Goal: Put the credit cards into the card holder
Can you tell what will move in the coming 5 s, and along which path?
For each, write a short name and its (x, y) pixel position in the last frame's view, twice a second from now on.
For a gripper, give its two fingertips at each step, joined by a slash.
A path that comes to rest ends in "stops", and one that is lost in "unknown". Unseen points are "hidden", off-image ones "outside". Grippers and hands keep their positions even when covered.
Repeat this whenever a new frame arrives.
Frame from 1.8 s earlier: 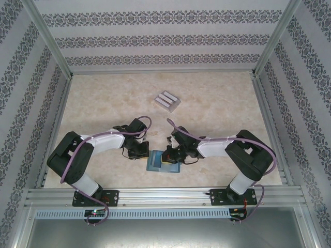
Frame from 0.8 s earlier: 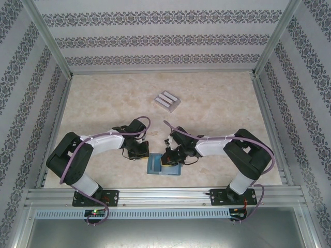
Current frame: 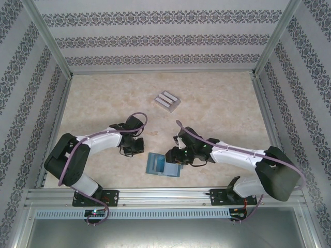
robot's left gripper: (140, 152)/(141, 152) (140, 153)/(142, 152) (144, 154)/(145, 154) (143, 157)/(145, 156) (143, 161)/(143, 161) stops
robot's right gripper: (166, 161)/(172, 162) (164, 165)/(167, 165) (160, 164)/(163, 164) (159, 165)/(159, 165) (157, 166)/(157, 166) (159, 162)/(164, 163) (166, 166)/(172, 167) (163, 165)/(169, 166) (161, 164)/(165, 165) (160, 165)/(166, 165) (164, 167)/(171, 167)

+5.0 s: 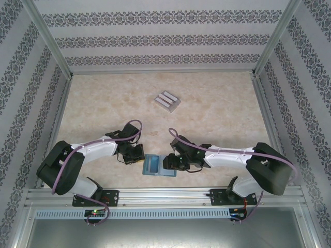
robot's left gripper: (143, 161)/(143, 161) (143, 161)/(143, 161) (143, 161)/(143, 161) (143, 161)/(143, 161) (143, 161)/(143, 160) (143, 160)/(143, 160) (135, 155)/(137, 154) (126, 139)/(136, 133) (122, 138)/(137, 132) stops
robot's right gripper: (164, 167)/(171, 167) (164, 166)/(171, 167) (166, 167)/(173, 168) (166, 167)/(171, 168) (167, 167)/(170, 168) (163, 166)/(167, 166) (151, 166)/(157, 165) (147, 160)/(154, 159) (163, 114)/(175, 110) (161, 104)/(171, 98) (167, 104)/(175, 97)

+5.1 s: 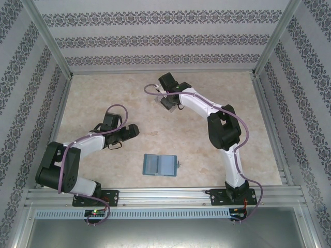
pale pink credit card: hidden hidden hidden hidden (168, 164) (166, 166) (164, 166) (162, 164) (161, 163) stops
robot's left gripper: (122, 137)/(136, 131) (122, 137)/(137, 131) (122, 137)/(137, 131) (123, 137)/(137, 131) (136, 149)/(147, 145) (141, 163)/(147, 161) (144, 167)/(147, 165) (144, 167)/(146, 166) (146, 167)/(147, 166) stops
robot's right gripper: (168, 103)/(175, 97) (169, 98)/(172, 95) (169, 100)/(169, 100) (170, 124)/(171, 124) (173, 164)/(173, 164) (171, 166)/(171, 166) (172, 166)/(172, 166) (168, 165)/(168, 166) (165, 164)/(165, 165) (166, 165)/(167, 165) (163, 165)/(165, 167)

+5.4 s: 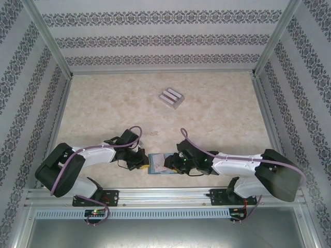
robot's right gripper: (164, 165)/(169, 168) (162, 161)/(167, 163) (159, 163)/(164, 164) (157, 165)/(164, 166) (165, 163)/(175, 163) (169, 166)/(179, 167) stops

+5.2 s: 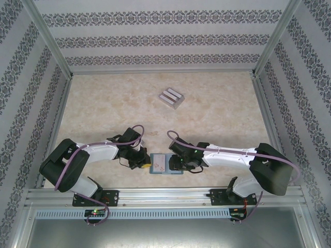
robot's right gripper: (172, 166)/(179, 166) (170, 165)/(177, 165) (171, 165)/(179, 165) (173, 166)/(180, 167) (174, 167)/(180, 167) (175, 167)/(181, 167) (175, 167)/(180, 168) (176, 168)/(179, 168) (172, 166)/(176, 166) (169, 164)/(174, 165) (165, 162)/(171, 163)

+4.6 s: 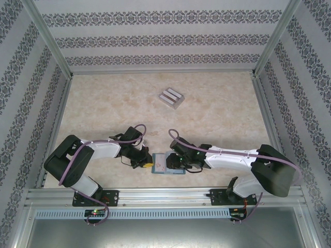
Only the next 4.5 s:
robot's left gripper: (153, 165)/(153, 165) (153, 165)/(153, 165) (152, 164)/(153, 163) (152, 163)/(153, 163) (152, 163)/(153, 163) (150, 160)/(152, 159) (150, 155)/(155, 153) (154, 161)/(164, 158) (153, 160)/(164, 159) (131, 148)/(146, 143)
robot's right gripper: (168, 164)/(174, 165) (164, 162)/(171, 163) (165, 160)/(169, 160) (166, 158)/(170, 159) (167, 156)/(170, 157) (166, 157)/(168, 158) (163, 158)/(167, 159) (164, 157)/(168, 159) (164, 158)/(168, 160) (157, 153)/(162, 156)

